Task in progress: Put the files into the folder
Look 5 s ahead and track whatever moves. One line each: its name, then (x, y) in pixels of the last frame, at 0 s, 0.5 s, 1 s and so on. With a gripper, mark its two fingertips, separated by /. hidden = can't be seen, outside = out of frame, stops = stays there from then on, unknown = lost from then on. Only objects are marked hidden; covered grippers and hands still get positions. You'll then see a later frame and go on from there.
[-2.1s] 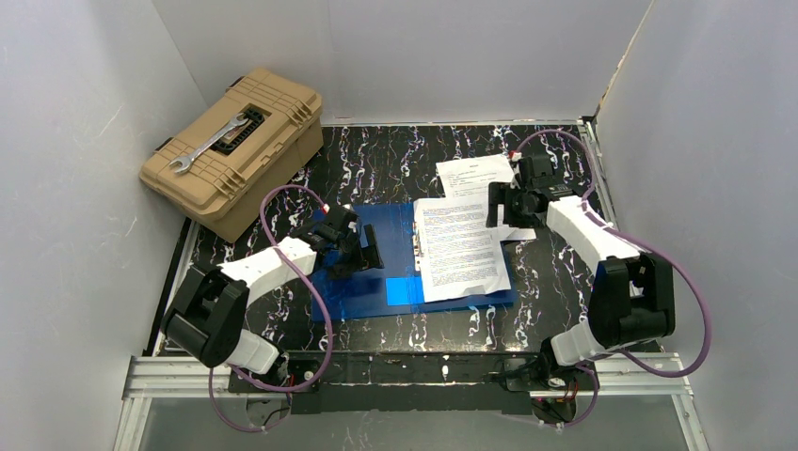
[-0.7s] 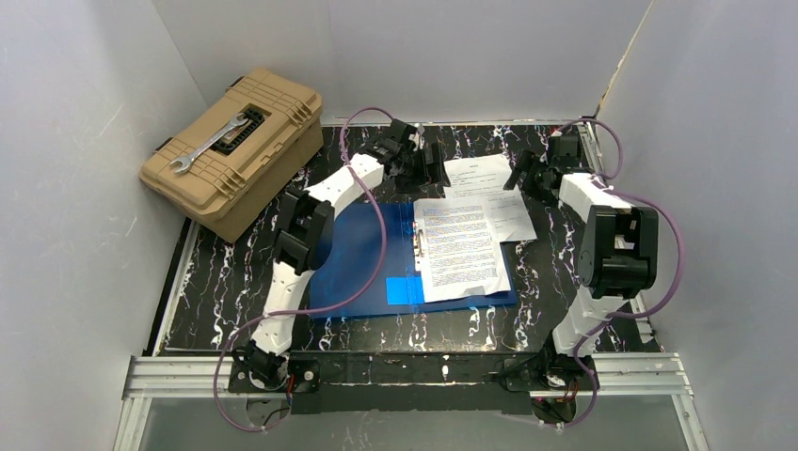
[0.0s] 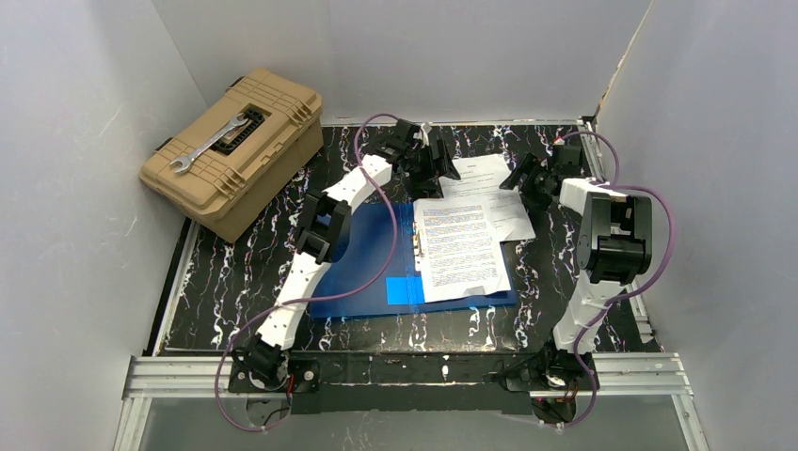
white printed form sheet: (486, 199) (484, 197) (486, 192) (489, 196) (497, 202) (495, 189) (528, 173) (528, 145) (490, 185) (477, 235) (472, 245)
robot's left gripper: (437, 188)/(459, 179) (446, 189)/(462, 181) (448, 191)/(463, 183) (443, 192)/(463, 183) (417, 187)/(443, 181) (411, 200)/(439, 196) (402, 225)/(433, 224) (375, 229)/(407, 229) (352, 243)/(386, 244) (340, 259)/(374, 261) (340, 268)/(374, 269)
robot's right gripper: (501, 186)/(522, 200) (500, 187)/(515, 197) (506, 196)/(506, 196) (512, 199)/(512, 199) (522, 201)/(522, 201) (519, 186)/(519, 186) (553, 165)/(553, 165) (560, 144)/(560, 144) (524, 186)/(524, 186) (509, 235)/(509, 235) (503, 243)/(503, 243)

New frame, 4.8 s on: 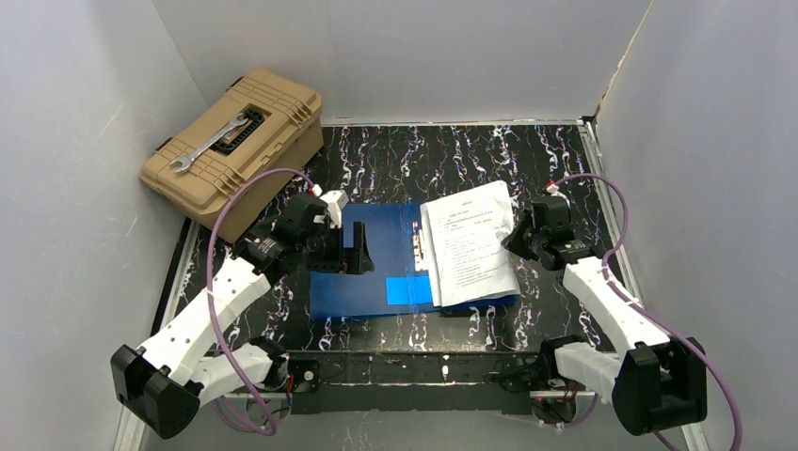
robot's left gripper: (340, 265)/(373, 267) (343, 269)/(376, 270) (352, 275)/(383, 274) (376, 280)/(406, 279) (404, 286)/(434, 284) (426, 286)/(453, 282) (435, 288)/(460, 285) (439, 288)/(463, 285) (438, 287)/(464, 285) (418, 262)/(450, 266) (389, 269)/(422, 273)
robot's right gripper: (505, 241)/(505, 241) (501, 245)/(501, 245) (497, 248)/(497, 248) (500, 247)/(513, 253) (492, 248)/(520, 257) (489, 246)/(513, 255) (489, 245)/(509, 253) (497, 250)/(502, 253) (501, 253)/(501, 253) (501, 244)/(501, 244) (491, 246)/(491, 246)

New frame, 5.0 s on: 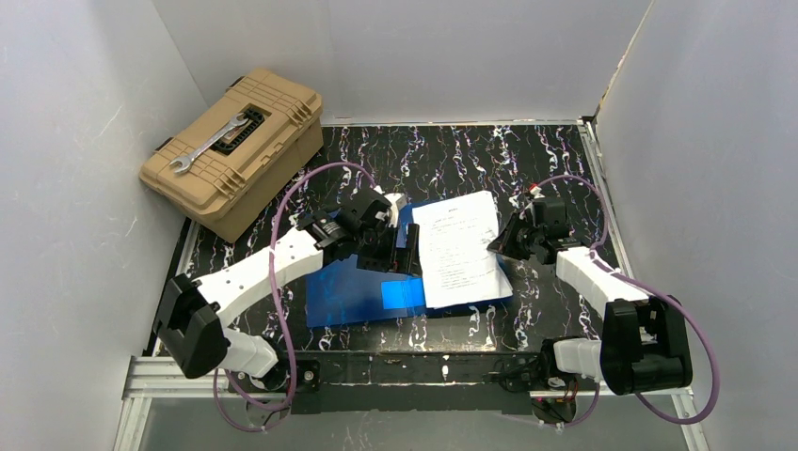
robot's left gripper: (388, 269)/(421, 273) (381, 273)/(414, 276) (380, 277)/(413, 281) (380, 277)/(413, 281) (375, 277)/(408, 281) (351, 276)/(387, 277) (334, 296)/(368, 292) (336, 299)/(368, 294) stops
robot's right gripper: (490, 246)/(490, 246) (486, 245)/(486, 245) (482, 246)/(482, 246) (479, 242)/(488, 245) (484, 233)/(501, 238) (454, 236)/(469, 237) (424, 241)/(438, 240) (413, 240)/(425, 239) (413, 242)/(421, 242) (415, 245)/(418, 245) (415, 250)/(418, 249)

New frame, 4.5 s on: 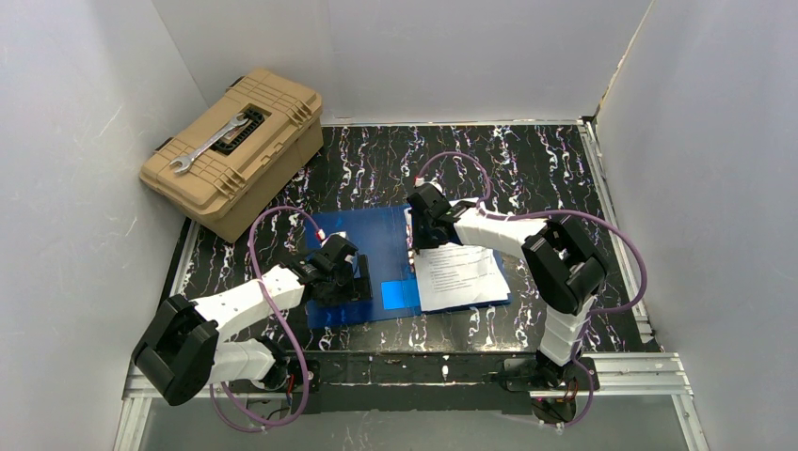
robot's right gripper: (415, 245)/(418, 245) (415, 250)/(418, 250) (412, 251)/(421, 250) (411, 246)/(421, 244) (405, 239)/(412, 238) (404, 248)/(408, 247) (408, 253)/(408, 253) (411, 262)/(411, 262) (416, 269)/(416, 269) stops

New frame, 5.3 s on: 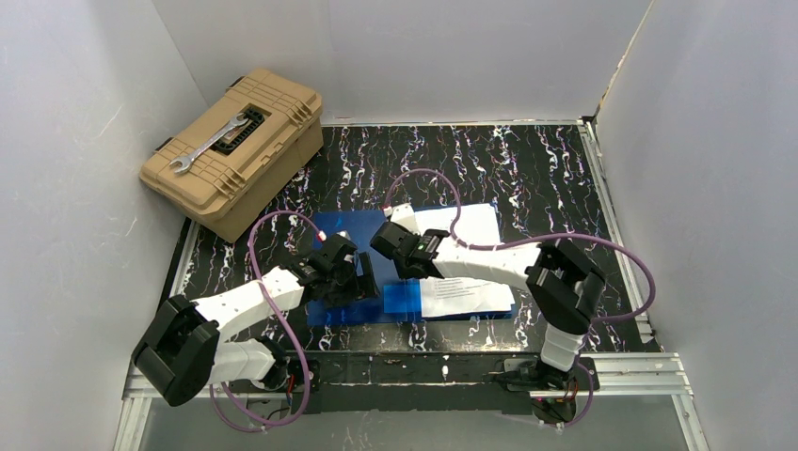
blue folder: (408, 264) (408, 264) (408, 264) (408, 264) (408, 263) (415, 264) (425, 255) (430, 253) (421, 264) (408, 277) (387, 292)
white printed form sheet: (461, 260) (461, 260) (461, 260) (461, 260) (460, 259) (468, 259) (484, 249) (489, 248) (477, 261) (458, 278) (429, 298)
robot's left gripper: (349, 302)/(378, 293) (346, 297)/(378, 290) (334, 276)/(369, 274) (317, 274)/(354, 278) (315, 275)/(352, 279) (315, 284)/(352, 284) (312, 281)/(349, 276) (330, 284)/(360, 276) (347, 285)/(348, 285) (333, 291)/(334, 290) (317, 294)/(318, 294)
robot's right gripper: (410, 265)/(411, 265) (410, 250)/(419, 248) (413, 255)/(421, 254) (412, 255)/(418, 254) (414, 253)/(414, 253) (420, 252)/(420, 252) (436, 241)/(436, 241) (445, 239)/(445, 239) (446, 252)/(446, 252) (422, 265)/(423, 264) (419, 258)/(445, 254)

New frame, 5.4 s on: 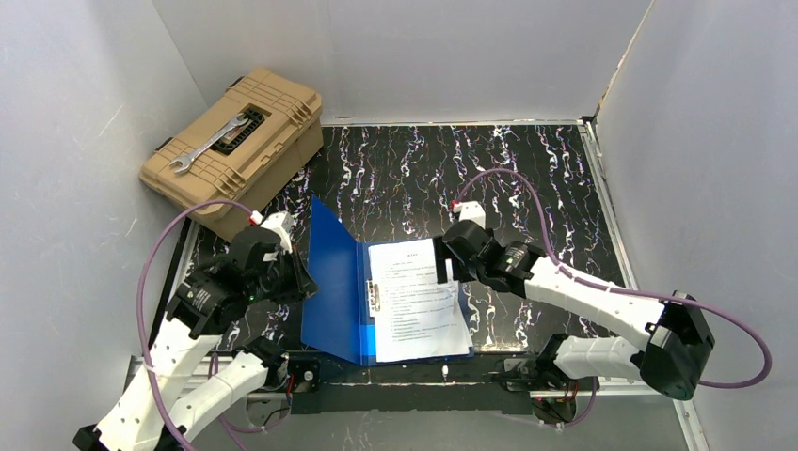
blue folder: (383, 293) (388, 290) (401, 292) (401, 292) (406, 296) (408, 298) (408, 298) (408, 298) (408, 298) (416, 297) (423, 297)
robot's left gripper: (316, 285)/(317, 285) (323, 274)/(331, 274) (349, 272)/(370, 272) (396, 273)/(418, 276) (424, 292)/(452, 293) (416, 284)/(446, 287) (364, 281)/(399, 283) (351, 300)/(384, 293) (361, 303)/(391, 295) (370, 302)/(397, 294) (377, 300)/(403, 291)
robot's right gripper: (439, 269)/(472, 264) (440, 298)/(472, 295) (433, 299)/(461, 300) (447, 295)/(478, 299) (476, 258)/(509, 266) (470, 266)/(491, 269) (446, 279)/(446, 279) (447, 294)/(447, 294) (449, 295)/(449, 295) (440, 293)/(440, 293) (441, 289)/(441, 289)

